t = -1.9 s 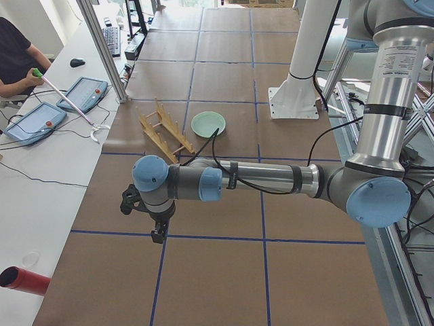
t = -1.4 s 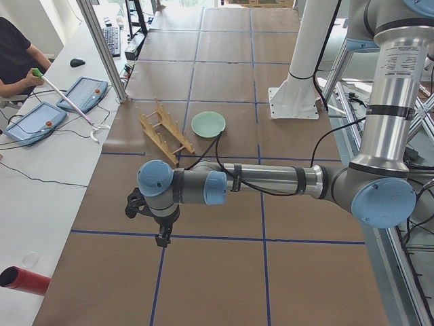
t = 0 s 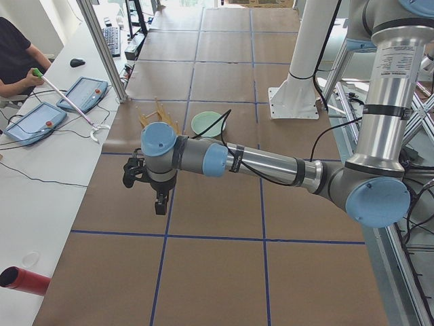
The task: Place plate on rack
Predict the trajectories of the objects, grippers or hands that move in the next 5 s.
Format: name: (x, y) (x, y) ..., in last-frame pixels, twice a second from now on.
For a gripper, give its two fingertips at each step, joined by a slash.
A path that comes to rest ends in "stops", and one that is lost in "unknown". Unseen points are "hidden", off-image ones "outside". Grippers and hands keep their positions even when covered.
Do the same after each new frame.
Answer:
light green plate: (208, 124) (208, 124) (208, 124) (208, 124) (208, 124) (208, 124) (209, 125) (208, 121) (192, 96) (171, 86) (147, 87)
robot's left gripper: (163, 211)/(167, 187) (170, 162)/(170, 143) (191, 127)/(188, 113) (211, 117)/(208, 106) (209, 117)/(208, 107) (211, 119)/(212, 110) (212, 117)/(212, 115) (210, 114)/(210, 114) (191, 84)/(190, 83) (163, 62)/(163, 62) (142, 66)/(142, 65)

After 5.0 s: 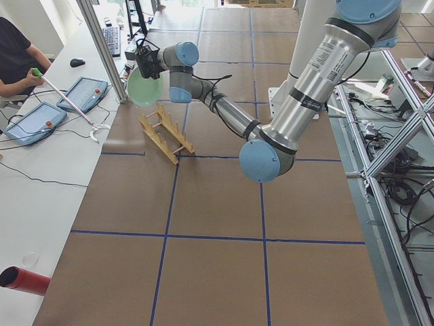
light green plate: (145, 87) (144, 89) (143, 91) (142, 94) (144, 97) (147, 101) (149, 104) stops
robot's left gripper: (140, 67)/(140, 66) (133, 71)/(133, 70) (138, 72)/(138, 71) (140, 74)/(140, 74) (146, 77)/(146, 77) (148, 83)/(148, 83) (148, 87)/(148, 86) (148, 88)/(148, 88) (148, 94)/(146, 80) (148, 106)/(145, 86) (147, 147)/(148, 128)

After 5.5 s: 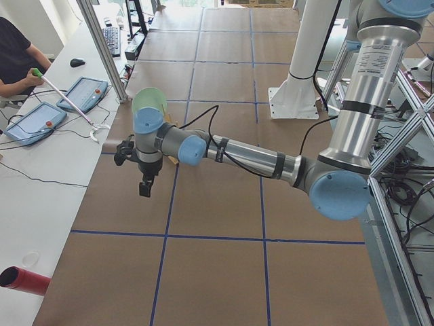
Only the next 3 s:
robot's left gripper: (148, 198)/(156, 178) (174, 235)/(182, 212) (185, 239)/(192, 214) (189, 239)/(194, 214) (190, 240)/(195, 215) (192, 241)/(196, 216) (195, 244)/(199, 218)

